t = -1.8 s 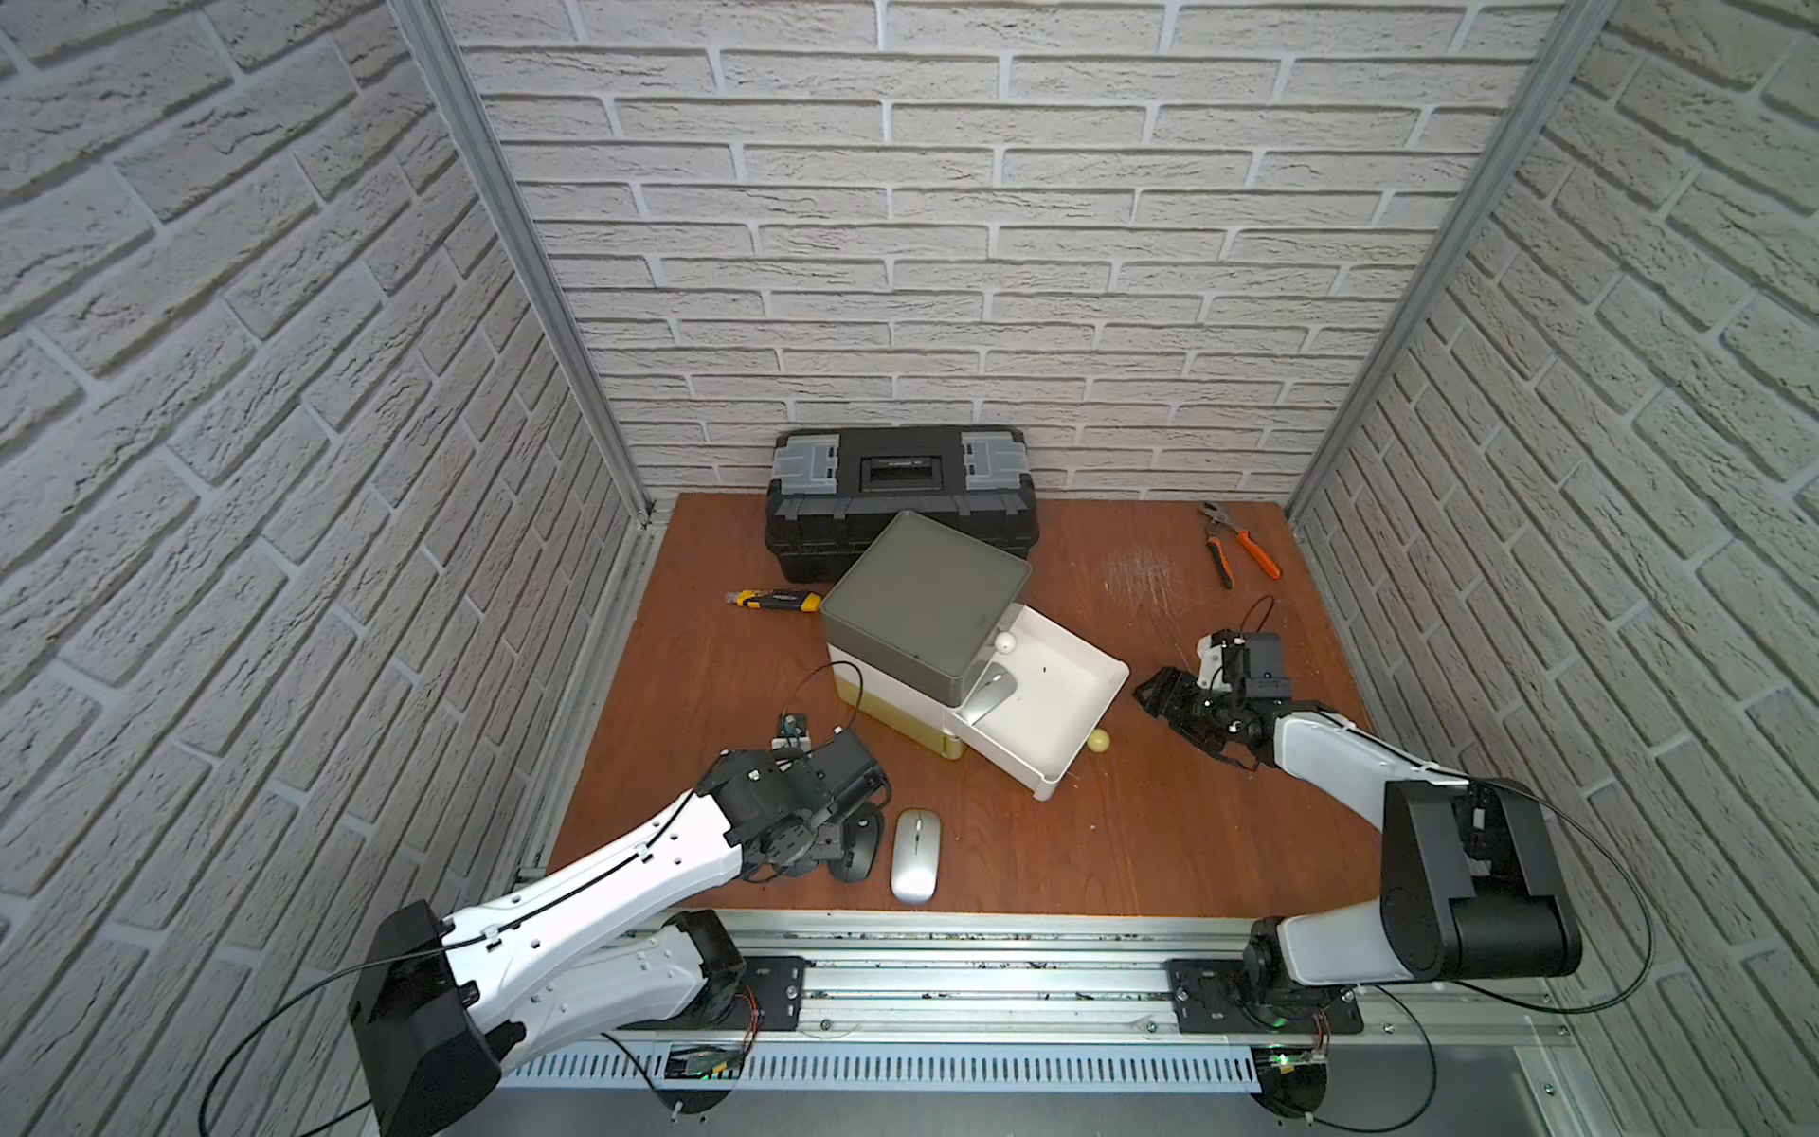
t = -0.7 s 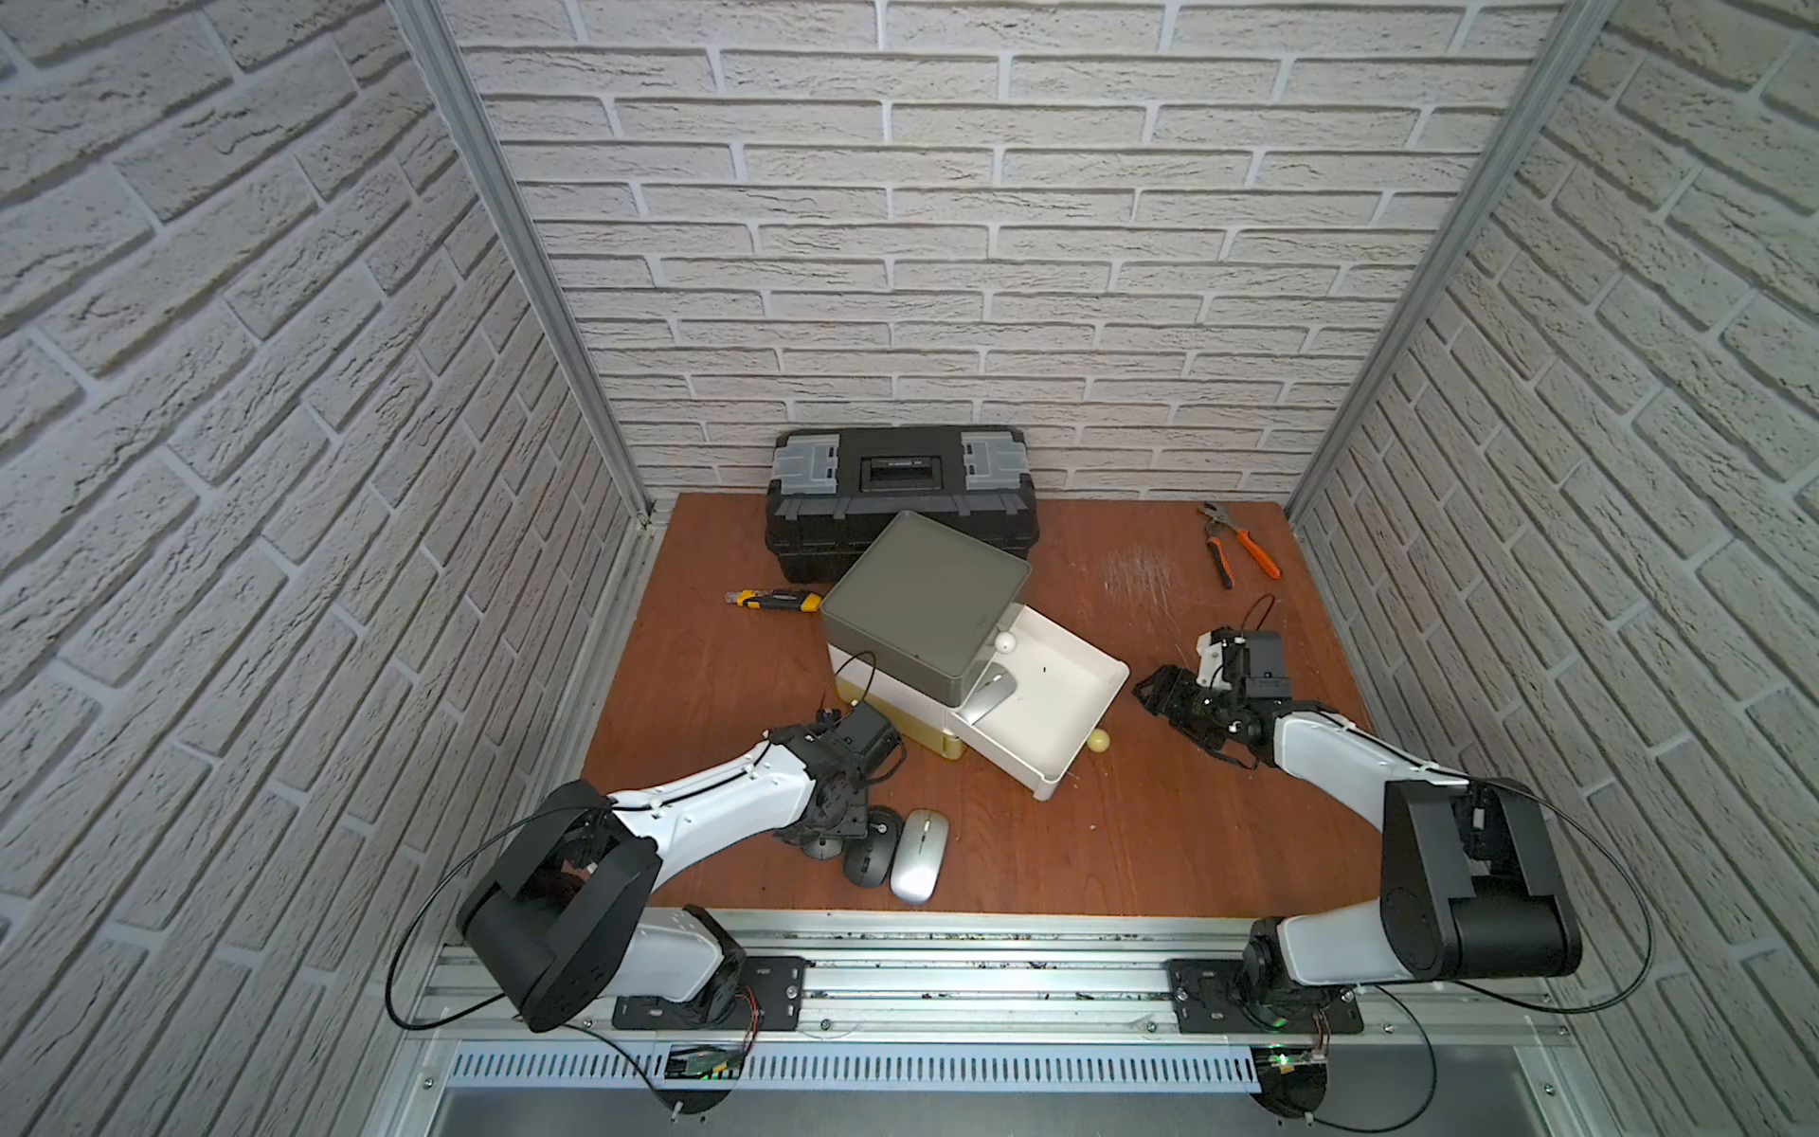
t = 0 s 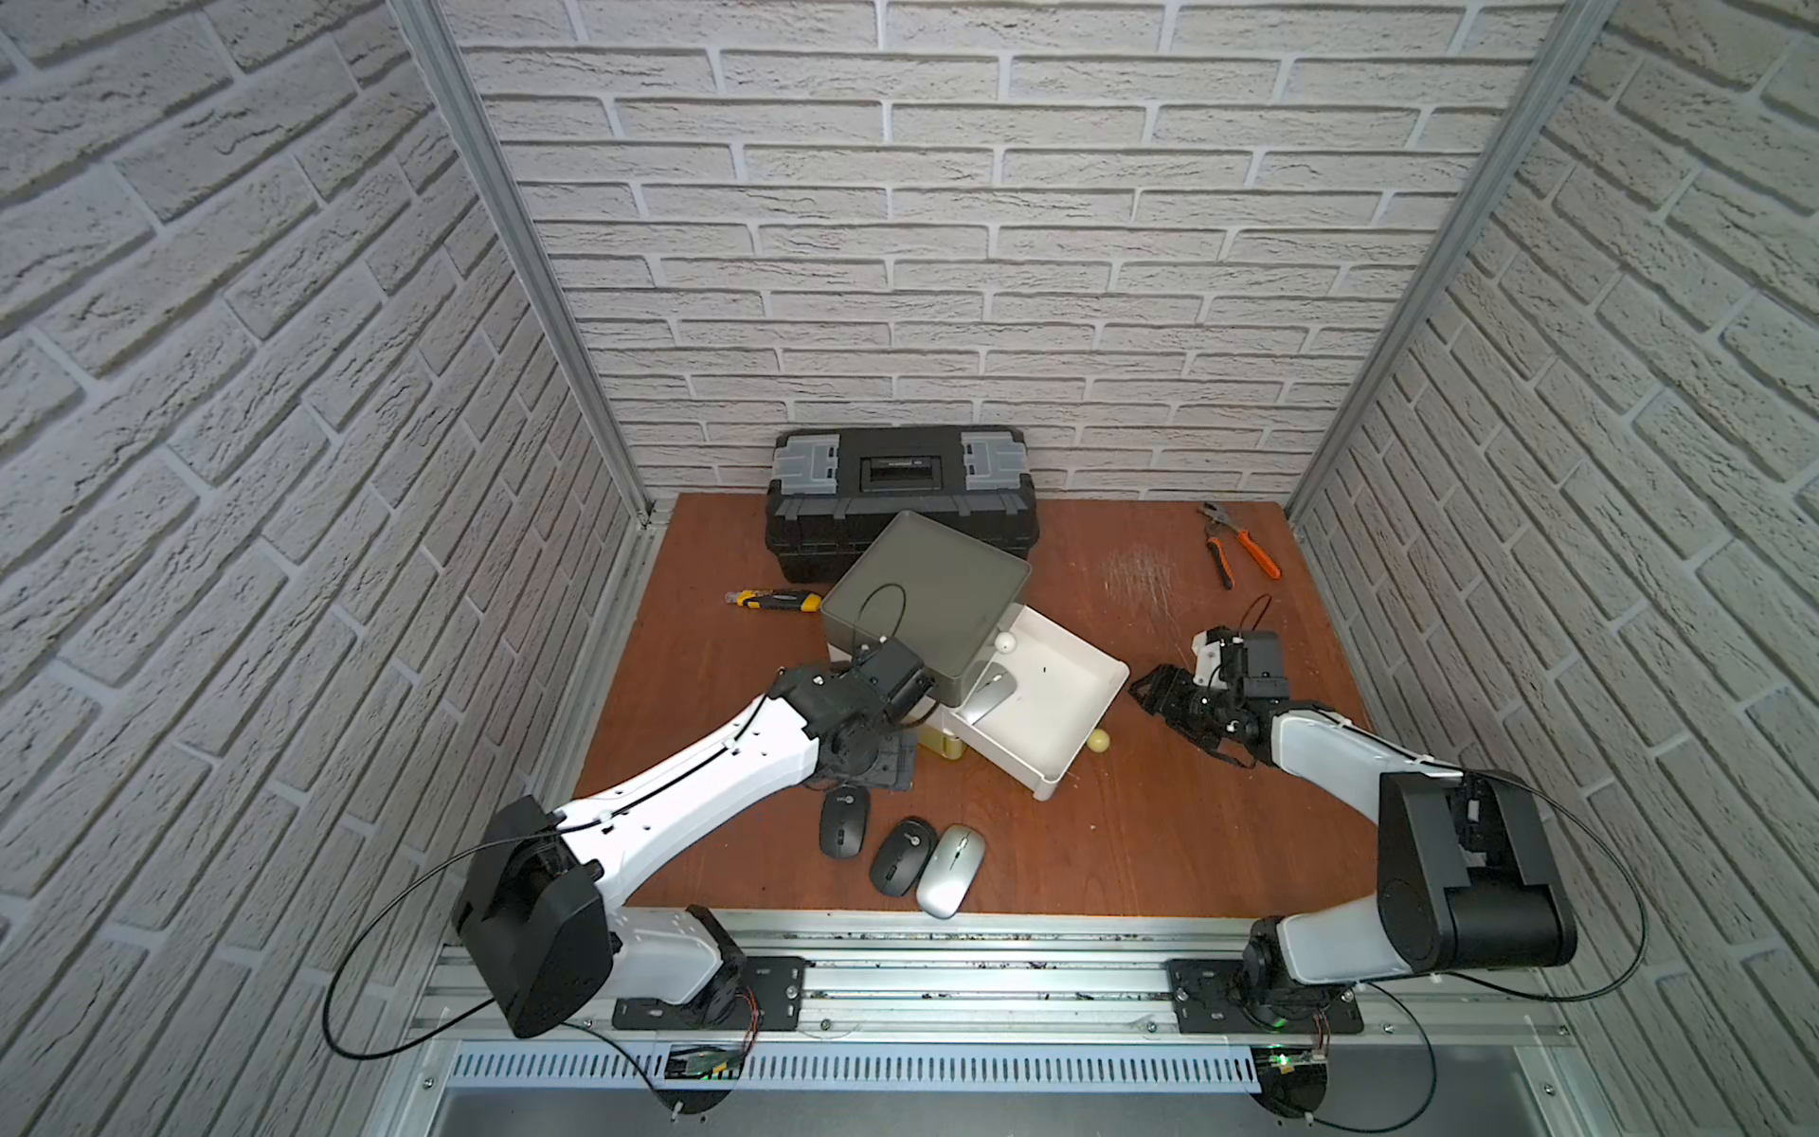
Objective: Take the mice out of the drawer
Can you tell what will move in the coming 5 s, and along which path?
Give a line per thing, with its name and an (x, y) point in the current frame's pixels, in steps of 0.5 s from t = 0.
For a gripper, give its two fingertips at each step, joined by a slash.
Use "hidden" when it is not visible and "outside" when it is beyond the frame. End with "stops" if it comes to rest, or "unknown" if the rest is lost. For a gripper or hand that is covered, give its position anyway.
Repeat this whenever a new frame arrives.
silver mouse: (949, 870) (949, 870) (947, 872) (946, 873) (943, 871) (936, 865) (929, 858) (923, 852) stops
black mouse: (904, 856) (904, 856) (904, 856) (904, 856) hidden hidden hidden hidden (873, 836) stops
robot's left gripper: (821, 762)/(891, 771) (919, 829)/(976, 866) (957, 887)/(1004, 934) (963, 890)/(1008, 940) (965, 870)/(1008, 920) (973, 884)/(1011, 942) (953, 872)/(990, 930) (1014, 765)/(1053, 836) (1007, 670)/(1042, 731) (1017, 618)/(1056, 677) (834, 512)/(893, 545)
robot's right gripper: (1131, 688)/(1161, 710) (1126, 690)/(1156, 711) (1126, 690)/(1157, 711) (1126, 690)/(1157, 711) (1126, 690)/(1157, 711) (1126, 690)/(1157, 711) (1127, 690)/(1157, 711) (1127, 690)/(1157, 711) (1131, 684)/(1163, 704) (1139, 663)/(1177, 679) (1046, 637)/(1093, 641)

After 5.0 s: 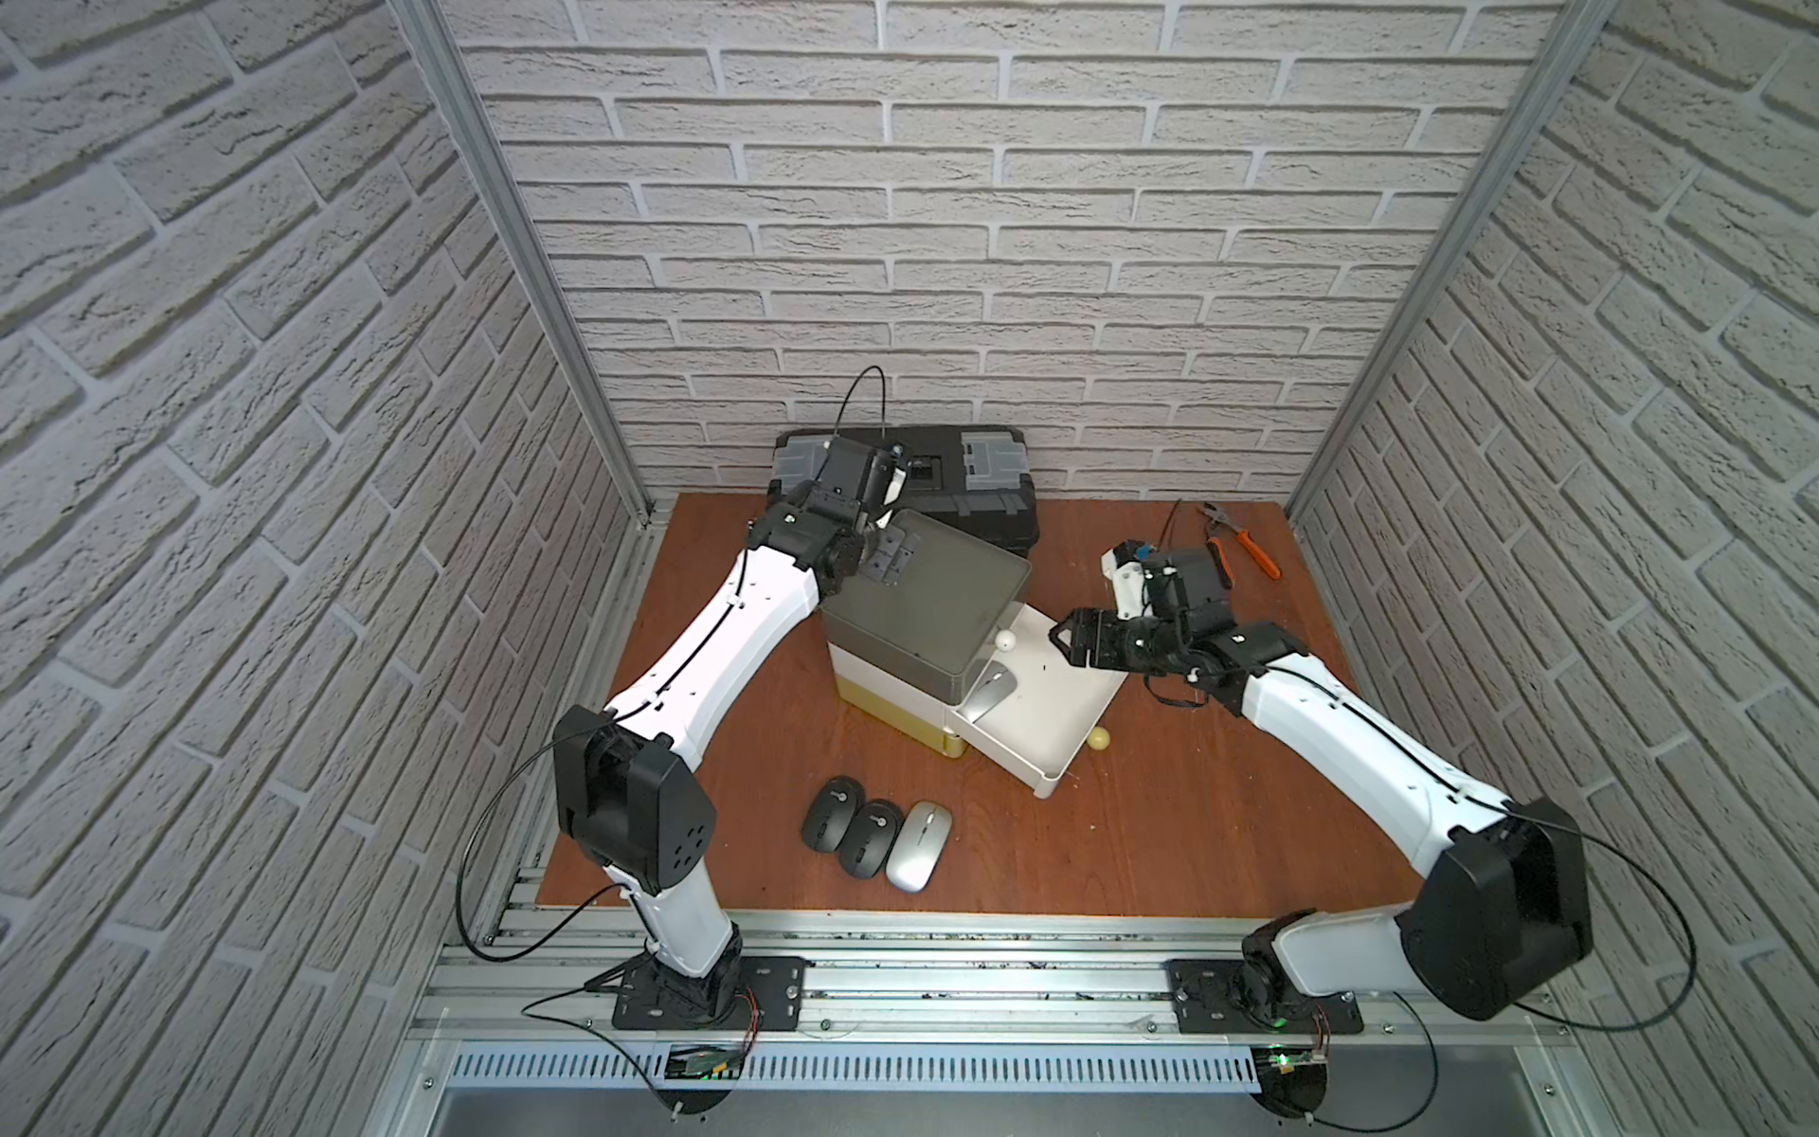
robot's left gripper: (841, 515)/(899, 549) (826, 513)/(888, 545) (799, 530)/(863, 546) (811, 552)/(876, 563) (829, 567)/(894, 574) stops
robot's right gripper: (1054, 634)/(1100, 639) (998, 652)/(1060, 653) (985, 675)/(1049, 676) (987, 682)/(1051, 690) (971, 680)/(1034, 695) (968, 680)/(1033, 692) (985, 682)/(1052, 692) (984, 675)/(1048, 689) (972, 673)/(1030, 694) (977, 663)/(1037, 687) (999, 663)/(1064, 684)

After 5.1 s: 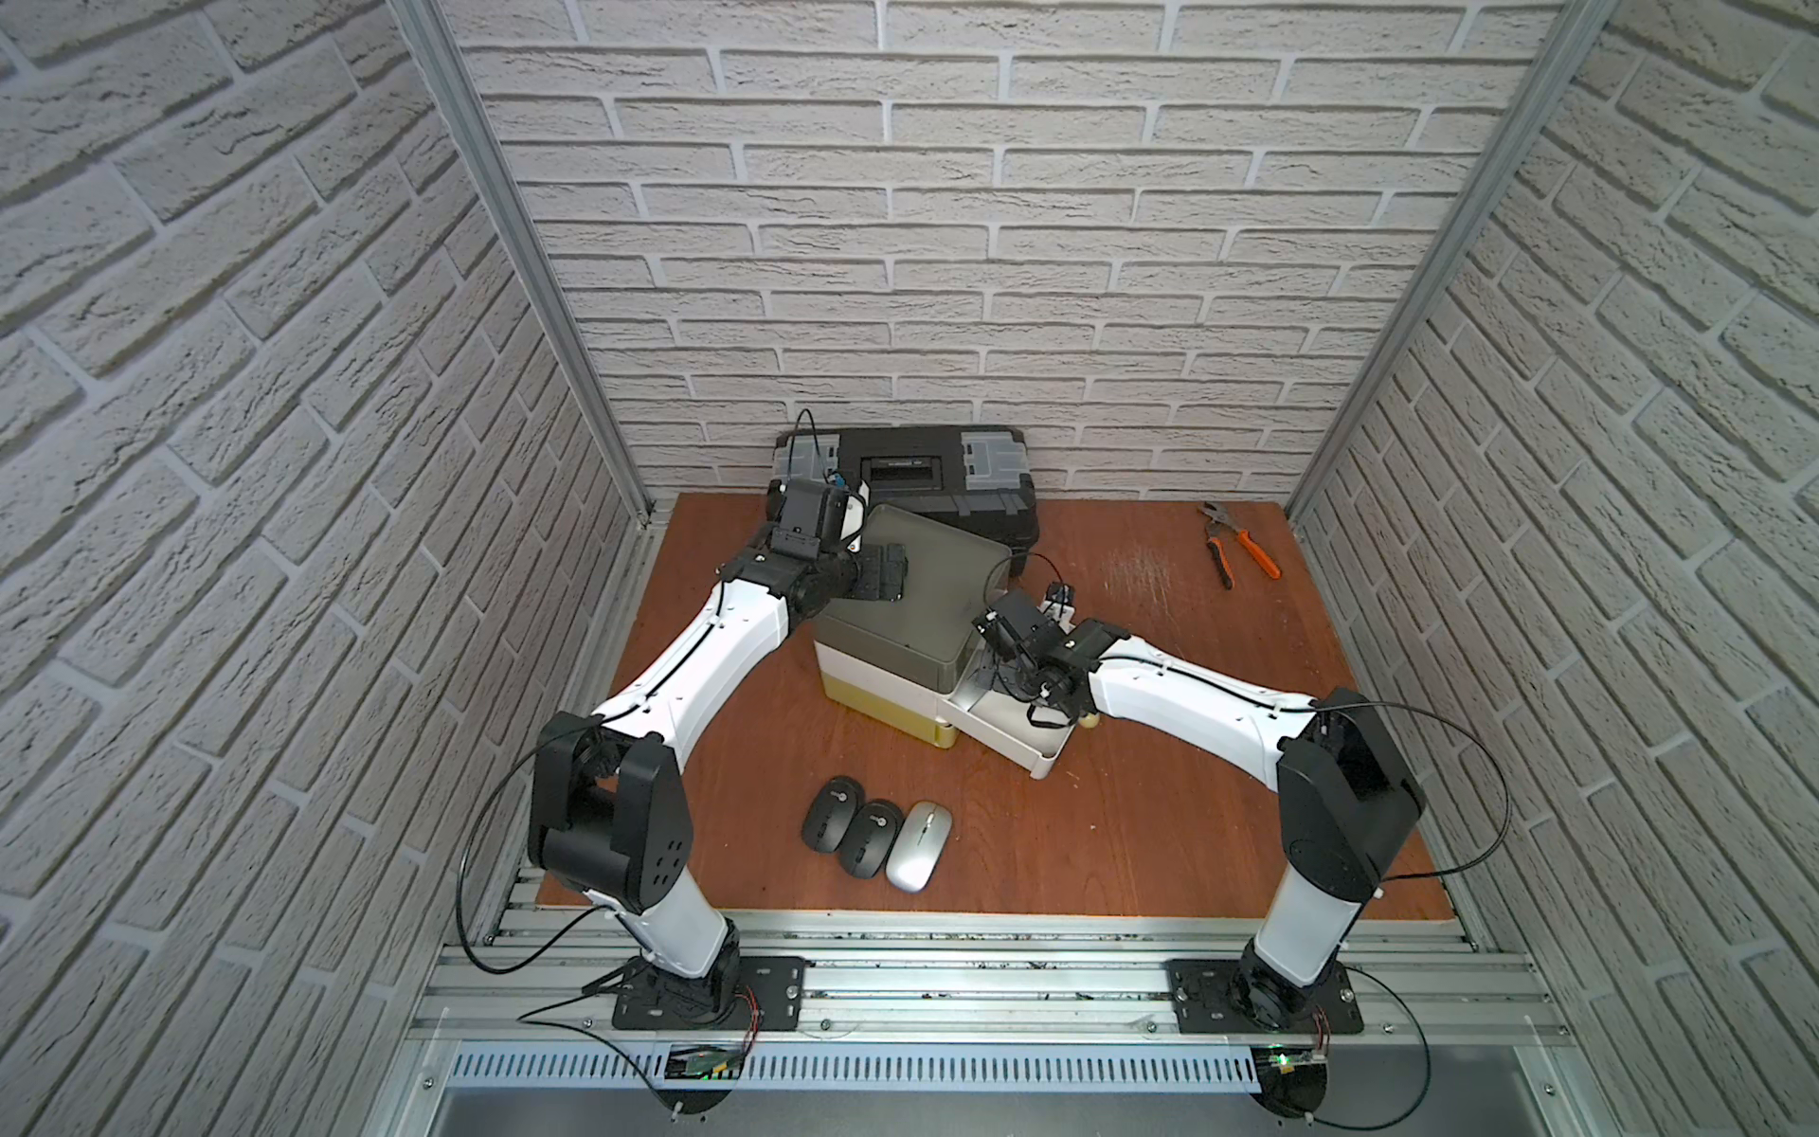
silver mouse: (972, 679) (979, 681) (983, 679) (985, 674) (989, 674) (991, 676) (992, 672) (992, 671) (996, 673) (1009, 678) (1016, 679)
robot's right gripper: (1002, 663)/(1067, 684) (1005, 653)/(1065, 680) (988, 654)/(1047, 680) (997, 654)/(1059, 678) (1012, 655)/(1075, 679) (1005, 647)/(1062, 678) (995, 653)/(1055, 679) (1007, 654)/(1070, 678) (1015, 652)/(1079, 675) (1037, 651)/(1103, 673) (1049, 643)/(1115, 665)

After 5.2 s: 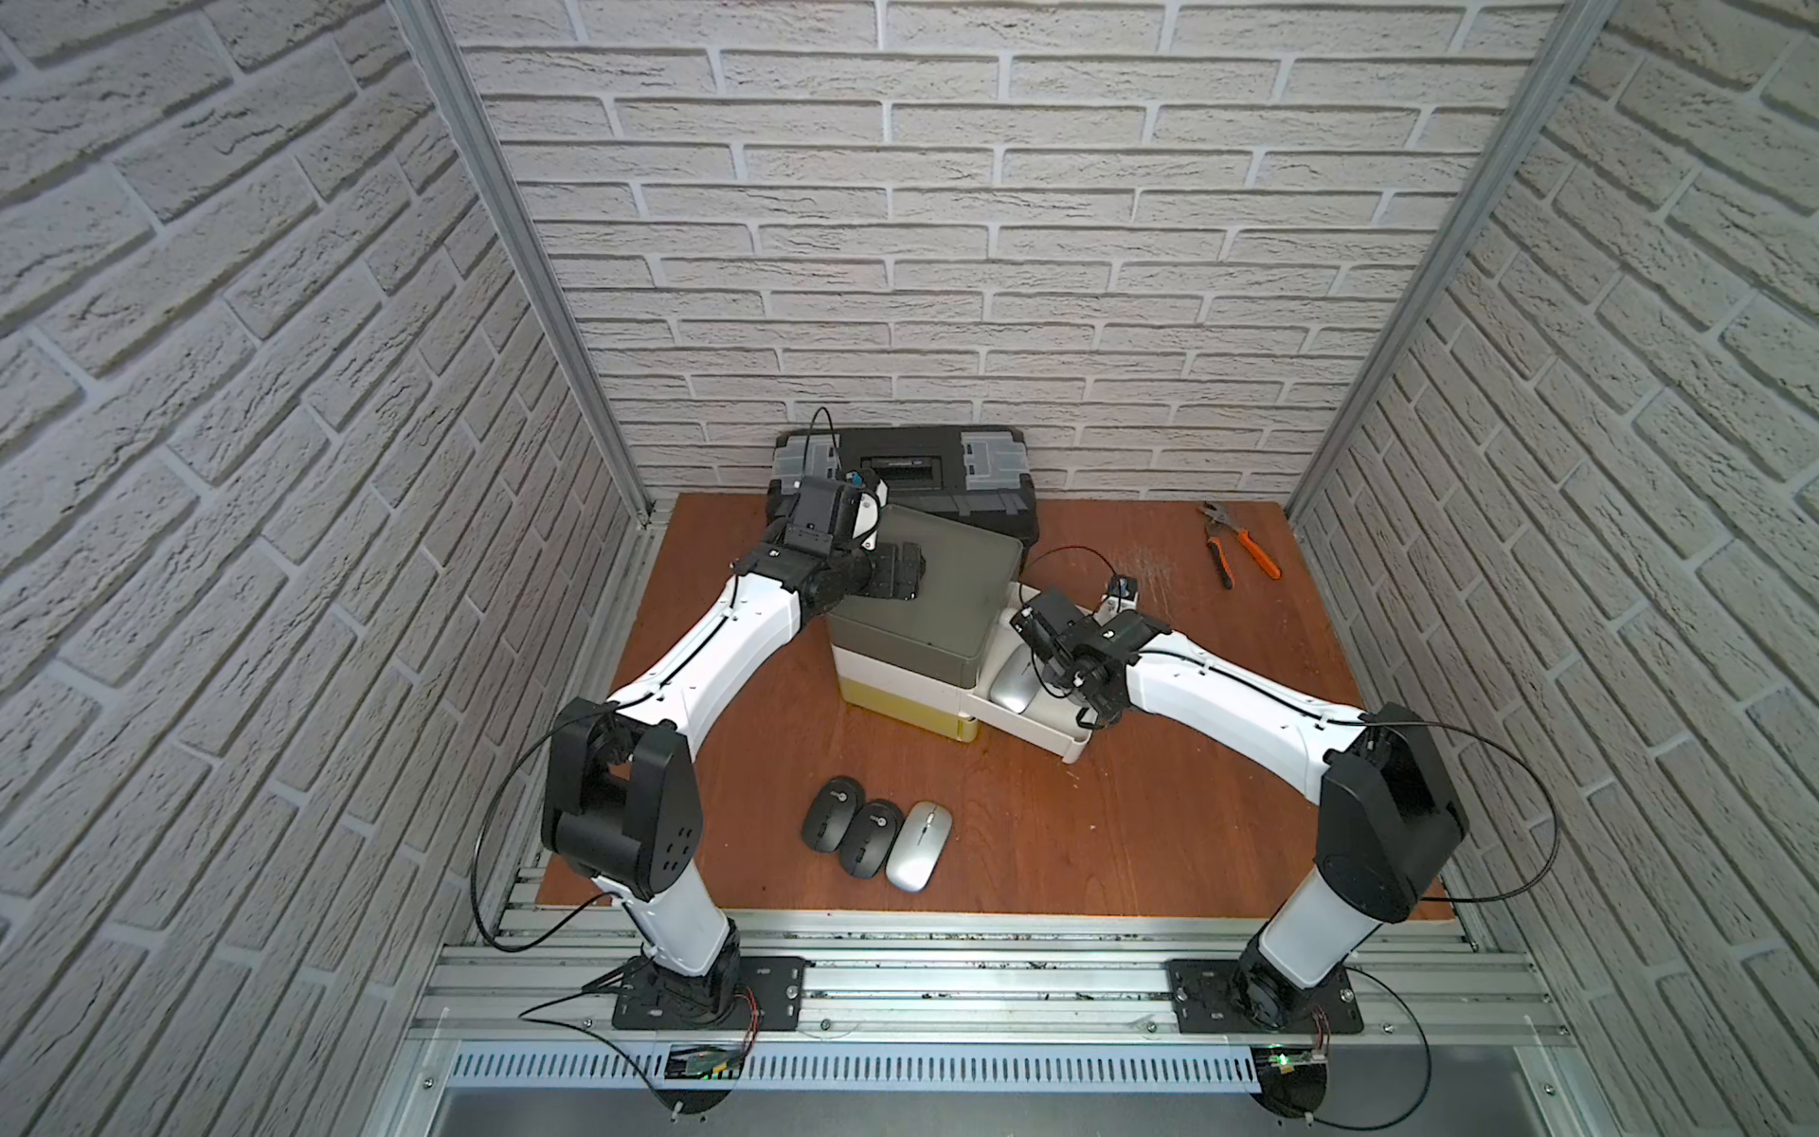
silver mouse: (1018, 679) (1054, 678) (1123, 682) (1123, 682) (1123, 682) (1123, 682) (1081, 686) (1040, 688) stops
grey-topped drawer cabinet: (927, 623) (945, 630) (983, 648) (983, 648) (983, 648) (983, 648) (945, 637) (908, 624) stops
white drawer with yellow knob: (1037, 668) (1057, 668) (1100, 668) (1100, 668) (1100, 668) (1100, 668) (1057, 667) (1018, 666) stops
robot's left gripper: (860, 567)/(922, 574) (897, 575)/(958, 615) (955, 573)/(1007, 628) (1095, 604)/(1141, 671) (1087, 625)/(1134, 679) (1016, 624)/(1069, 673) (950, 623)/(1006, 666) (888, 636)/(946, 684) (988, 653)/(1029, 713) (1026, 654)/(1055, 698) (1011, 676)/(1039, 722)
robot's right gripper: (1076, 655)/(1145, 676) (1165, 653)/(1234, 689) (1179, 618)/(1245, 656) (1229, 643)/(1290, 687) (1223, 648)/(1279, 692) (1206, 649)/(1261, 692) (1175, 650)/(1232, 688) (1167, 655)/(1226, 692) (1164, 659)/(1223, 695) stops

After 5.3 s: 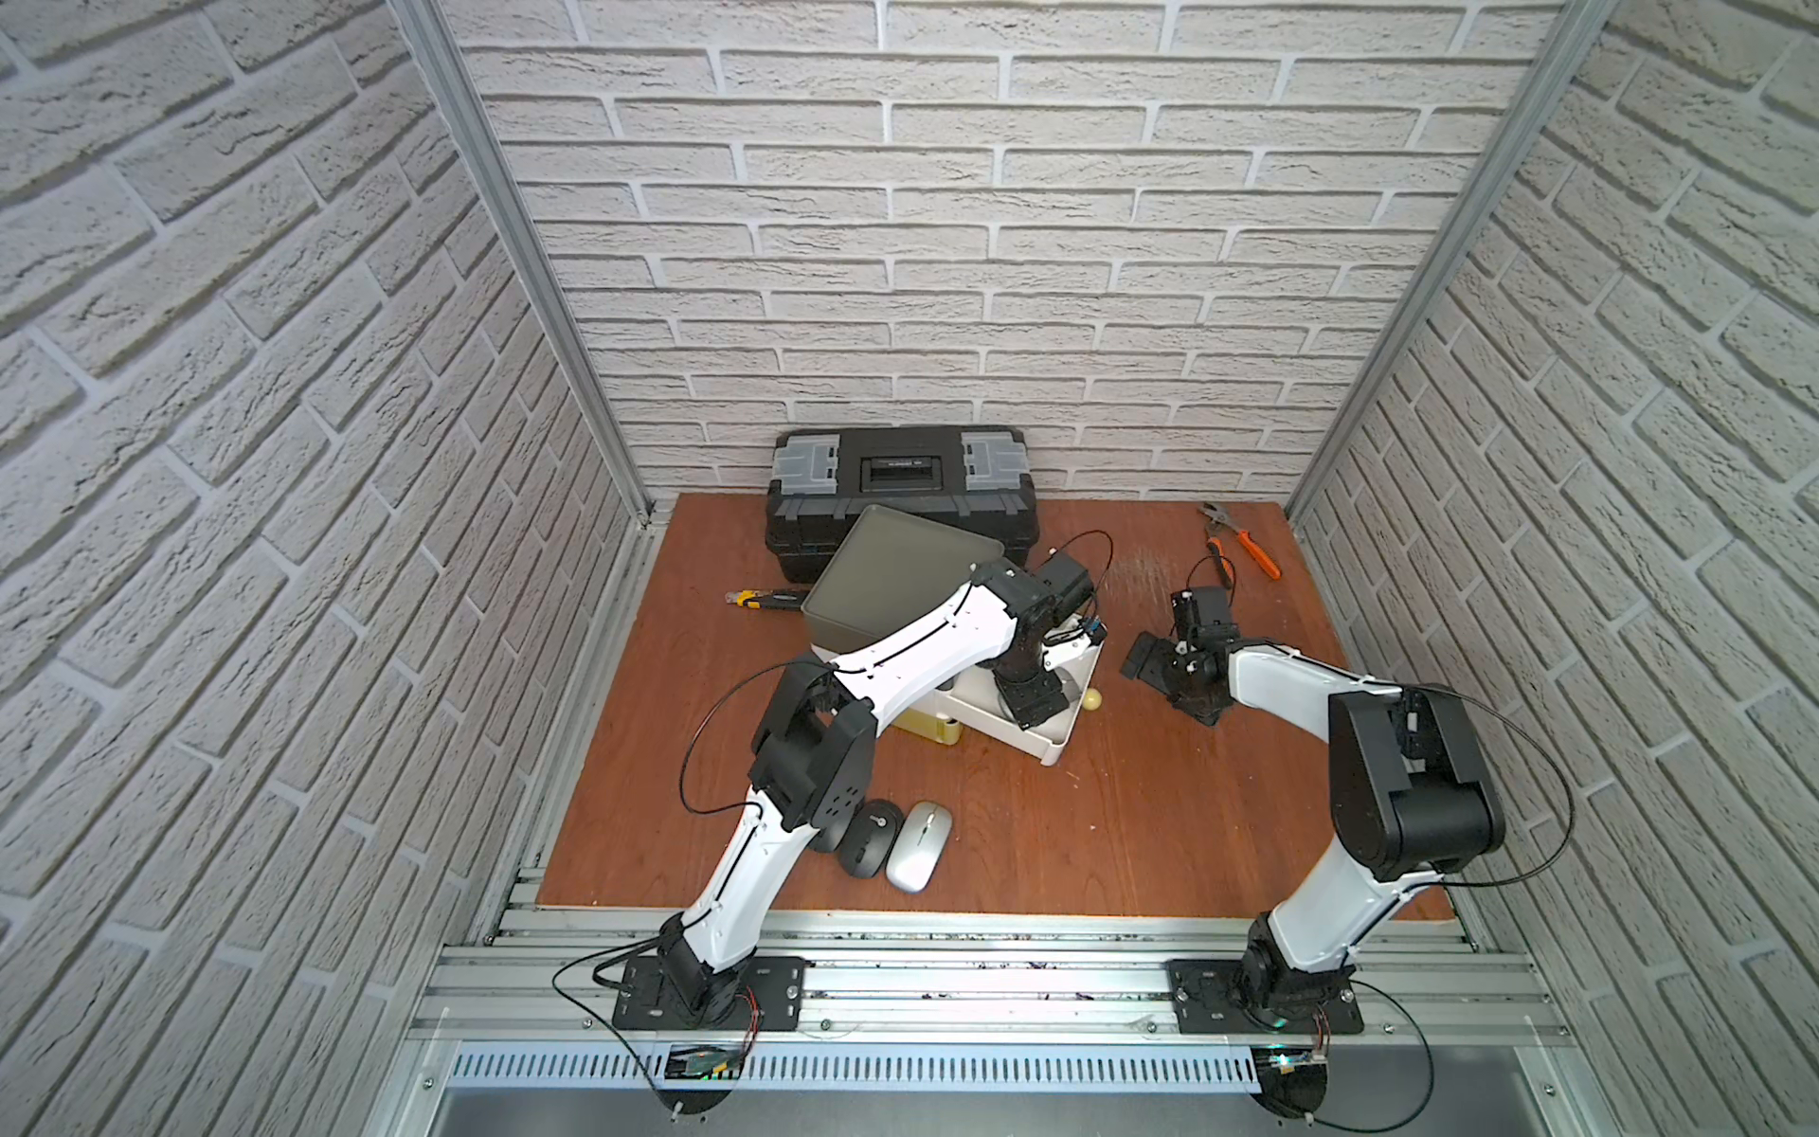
silver mouse: (918, 847) (918, 847) (918, 847) (918, 847) (918, 847) (918, 847) (918, 847) (928, 850) (964, 865) (986, 869) (989, 870)
black mouse: (873, 836) (873, 836) (873, 836) (873, 836) (873, 836) (873, 836) (873, 836) (880, 841) (915, 856) (938, 863) (941, 864)
black mouse: (833, 813) (833, 813) (833, 813) (833, 813) (833, 813) (833, 813) (833, 813) (840, 815) (876, 826) (898, 830) (901, 830)
silver mouse: (1034, 688) (1032, 689) (1029, 690) hidden hidden (764, 773) (787, 779) (792, 796) (818, 818) stops
white drawer with yellow knob: (1018, 671) (1016, 673) (1015, 676) (1015, 677) (1012, 673) (995, 663) (964, 651) (956, 651) (948, 648) (937, 646) (916, 639)
robot's left gripper: (1009, 672)/(1038, 724) (1026, 667)/(1047, 728) (1027, 680)/(1039, 719) (1052, 629)/(1066, 675) (819, 655)/(860, 692) (723, 802)/(773, 807) (764, 788)/(809, 787) (767, 809)/(810, 809) (794, 830)/(841, 835) (796, 834)/(864, 845) (802, 705)/(882, 725)
robot's right gripper: (1132, 665)/(1186, 699) (1127, 660)/(1179, 695) (1124, 660)/(1177, 694) (1127, 672)/(1180, 706) (1111, 699)/(1170, 728) (1079, 680)/(1137, 705) (1052, 665)/(1109, 688) (1038, 671)/(1093, 693) (1028, 654)/(1081, 677) (1014, 645)/(1067, 666) (995, 629)/(1048, 647)

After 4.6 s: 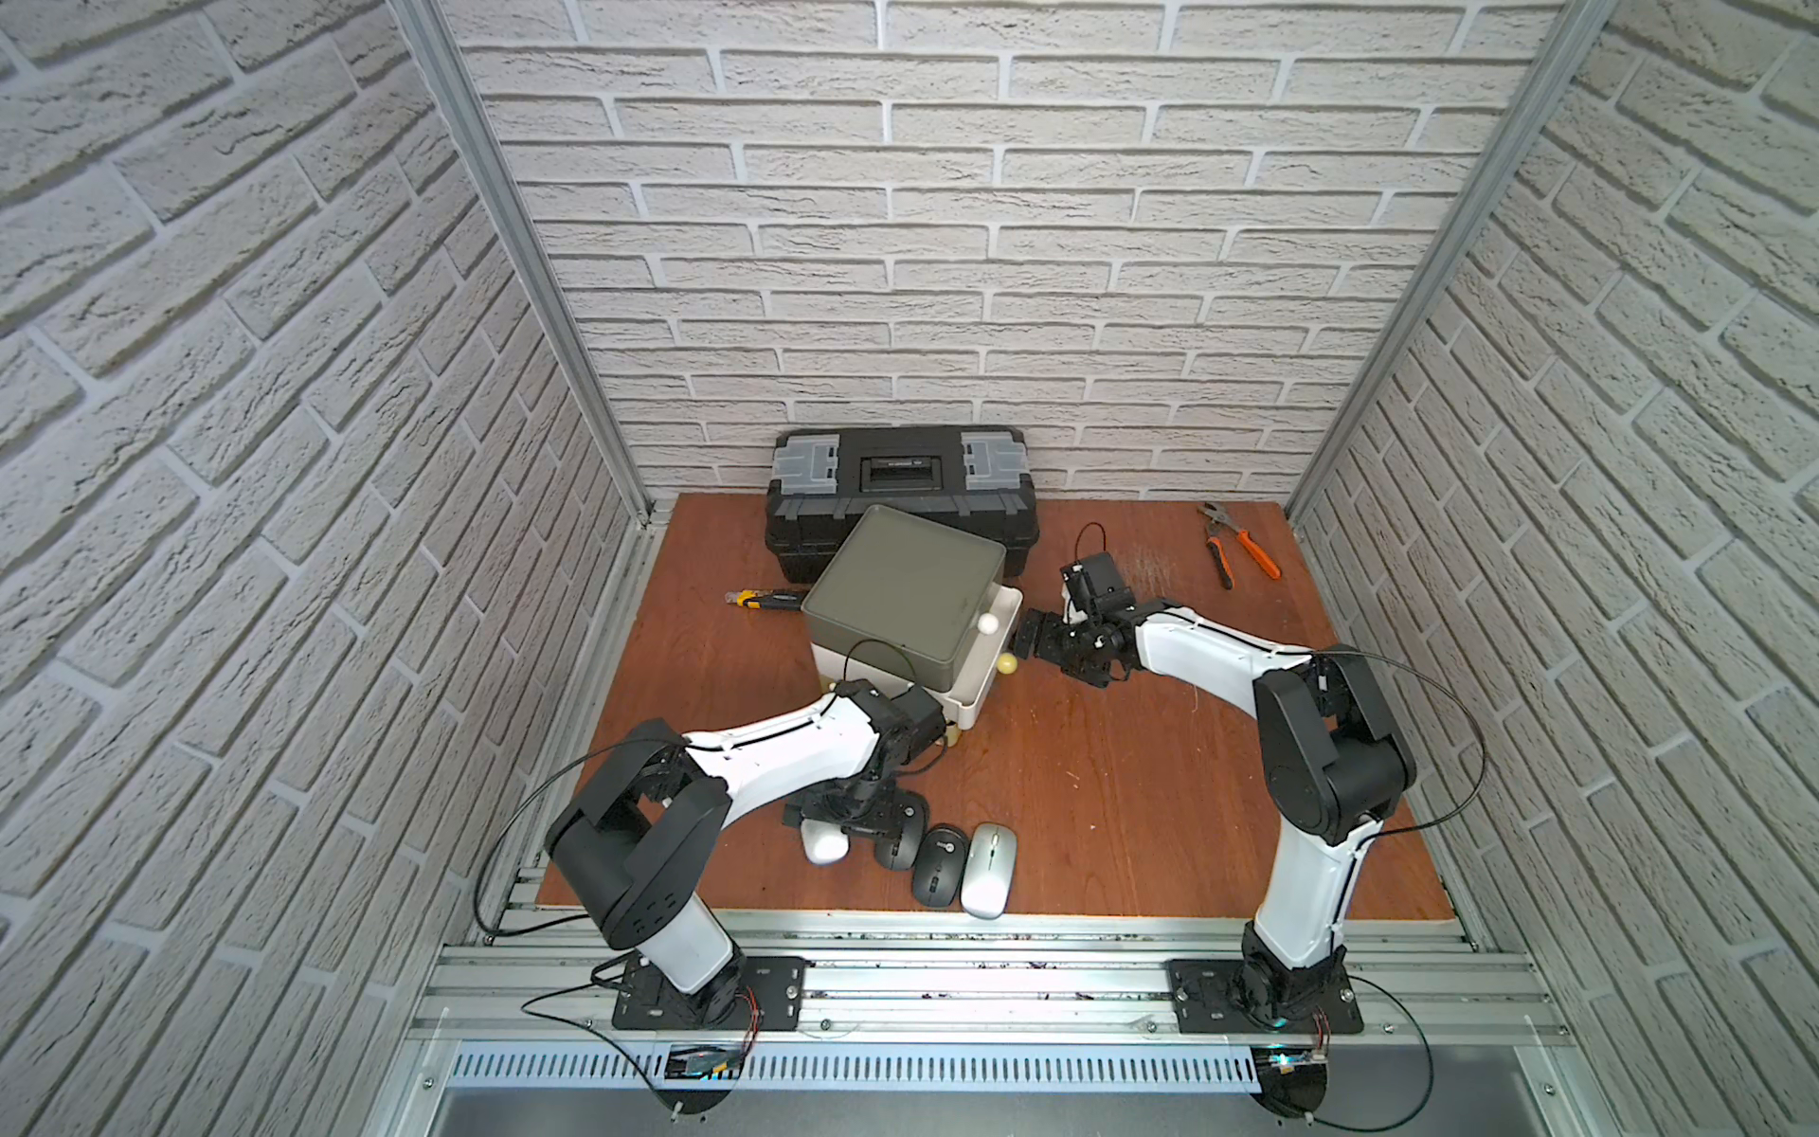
white drawer with yellow knob: (935, 645) (913, 639) (907, 637) (907, 637) (906, 636) (899, 634) stops
robot's left gripper: (800, 825)/(869, 838) (794, 690)/(874, 712) (759, 578)/(833, 598) (789, 549)/(853, 571) (795, 551)/(858, 573) (801, 567)/(862, 585) (809, 565)/(869, 582) (811, 567)/(871, 582) (813, 569)/(871, 582) (820, 570)/(859, 576) (824, 567)/(835, 568)
robot's right gripper: (1012, 644)/(1065, 665) (995, 628)/(1048, 646) (1010, 667)/(1066, 684) (990, 667)/(1037, 686) (984, 671)/(1012, 684) (972, 670)/(986, 680) (968, 668)/(972, 671) (968, 675)/(984, 690) (972, 689)/(987, 705) stops

